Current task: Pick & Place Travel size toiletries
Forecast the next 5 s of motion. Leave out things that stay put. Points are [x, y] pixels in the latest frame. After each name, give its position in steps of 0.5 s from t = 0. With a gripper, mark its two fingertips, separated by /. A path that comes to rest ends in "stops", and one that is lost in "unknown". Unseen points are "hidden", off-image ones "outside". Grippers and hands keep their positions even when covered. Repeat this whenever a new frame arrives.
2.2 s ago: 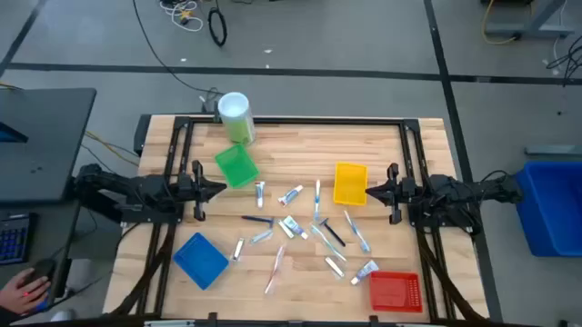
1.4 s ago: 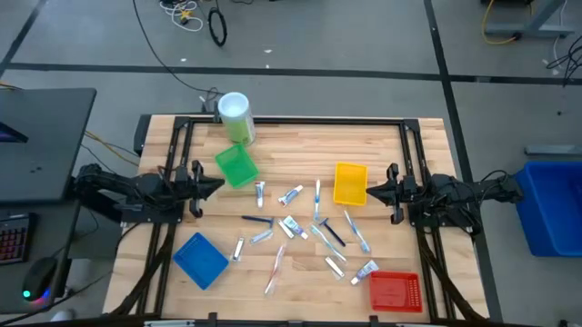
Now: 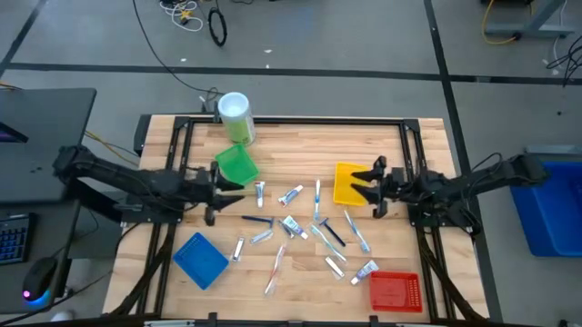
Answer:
white and blue toothpaste tube: [260, 193] [260, 193] [260, 193] [260, 193] [262, 191] [264, 189] [268, 188] [269, 188] [266, 194] [238, 218] [211, 242]
robot's left gripper: [246, 187]/[246, 196] [259, 199]/[263, 207] [265, 196]/[272, 203] [256, 195]/[265, 198] [258, 194]/[267, 196] [257, 195]/[265, 197] [258, 195]/[263, 198] [261, 196]/[264, 198] [260, 203]/[263, 205] [226, 246]/[227, 250] [189, 266]/[189, 270]
robot's right gripper: [348, 185]/[349, 176] [327, 185]/[331, 174] [326, 181]/[331, 168] [326, 181]/[331, 169] [327, 176]/[331, 165] stops

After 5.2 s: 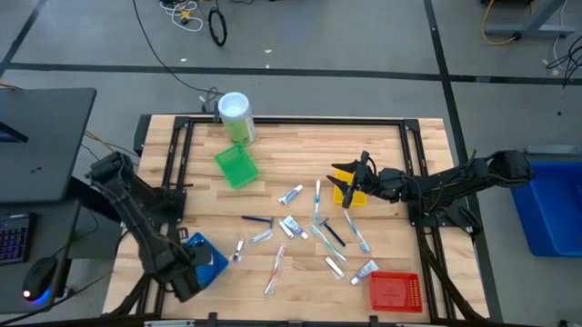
white and blue toothpaste tube: [200, 252] hidden hidden hidden [203, 263] stops
dark blue razor: [258, 220] [258, 220] [258, 220] [258, 220] [258, 220] [258, 220] [258, 220] [256, 211] [255, 205] hidden hidden
robot's left gripper: [188, 259]/[189, 264] [191, 254]/[191, 260] [192, 247]/[194, 257] [231, 225]/[234, 236] [258, 211]/[259, 221] [258, 214]/[258, 223] [256, 214]/[256, 223] [254, 219]/[254, 221] [243, 187]/[244, 189] [228, 163]/[228, 166] [236, 167]/[235, 169]

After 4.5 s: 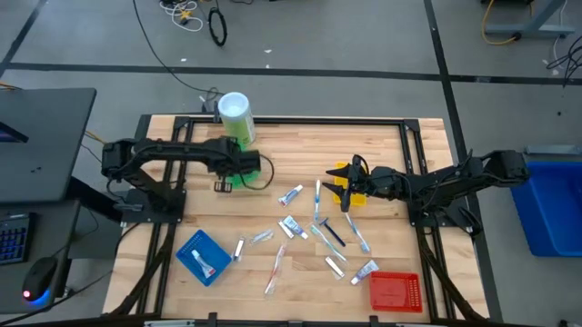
wrapped blue and white toothbrush: [357, 232] [357, 232] [357, 232] [357, 232] [357, 232] [357, 232] [357, 232] [357, 232] [357, 232] hidden [345, 175]
robot's left gripper: [228, 163]/[228, 166] [236, 167]/[235, 169] [235, 164]/[234, 170] [245, 161]/[245, 167] [243, 161]/[245, 166] [255, 175]/[256, 180] [253, 184]/[254, 189] stops
robot's right gripper: [323, 183]/[326, 173] [323, 183]/[326, 173] [323, 183]/[326, 174] [323, 183]/[326, 173] [323, 184]/[326, 175] [322, 189]/[325, 179] [327, 216]/[329, 206] [354, 232]/[360, 223] [353, 235]/[358, 228] [349, 236]/[349, 235] [344, 180]/[345, 179]

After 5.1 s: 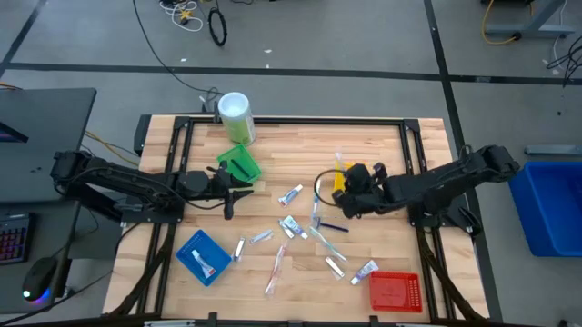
robot's left gripper: [253, 186]/[254, 191] [253, 186]/[254, 191] [253, 185]/[254, 191] [253, 186]/[254, 191] [256, 187]/[257, 193] [272, 195]/[272, 203] stops
robot's right gripper: [346, 174]/[347, 174] [344, 180]/[345, 179] [344, 183]/[350, 178] [328, 188]/[335, 179] [320, 217]/[323, 206] [309, 228]/[311, 217] [324, 256]/[325, 244] [333, 276]/[335, 263] [331, 273]/[334, 261] [332, 265]/[333, 259] [335, 267]/[336, 265]

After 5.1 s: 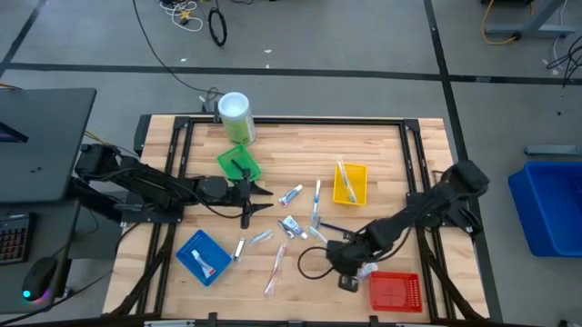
robot's left gripper: [273, 195]/[273, 205] [273, 195]/[273, 205] [274, 194]/[274, 204] [274, 194]/[274, 204] [273, 194]/[274, 204] [273, 194]/[274, 204] [274, 192]/[274, 203] [275, 192]/[275, 201] [280, 194]/[280, 204] [280, 206]/[279, 216] [273, 212]/[274, 222]
robot's right gripper: [341, 271]/[341, 270] [404, 290]/[404, 288] [396, 288]/[396, 287] [398, 295]/[398, 288] [403, 301]/[405, 293] [400, 294]/[401, 290] [355, 227]/[356, 222] [344, 206]/[347, 201] [334, 192]/[337, 186] [324, 200]/[327, 190] [317, 209]/[319, 200]

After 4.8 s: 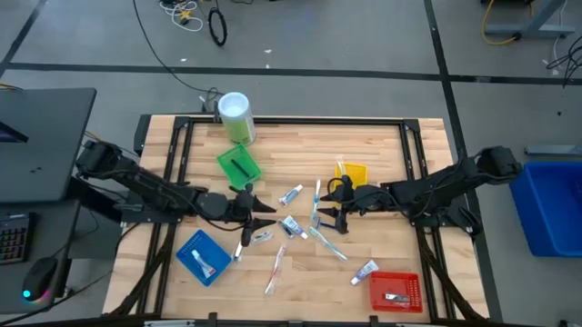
white and blue toothpaste tube: [290, 195] [290, 195] hidden hidden hidden [289, 198] [252, 219] hidden hidden hidden hidden
robot's left gripper: [276, 212]/[277, 222] [283, 205]/[285, 215] [295, 188]/[299, 198] [289, 187]/[295, 199] [291, 194]/[294, 200] [289, 198]/[290, 201] [248, 219]/[249, 223] [207, 243]/[206, 247] [206, 250]/[205, 254] [205, 248]/[202, 256] [211, 238]/[208, 248]

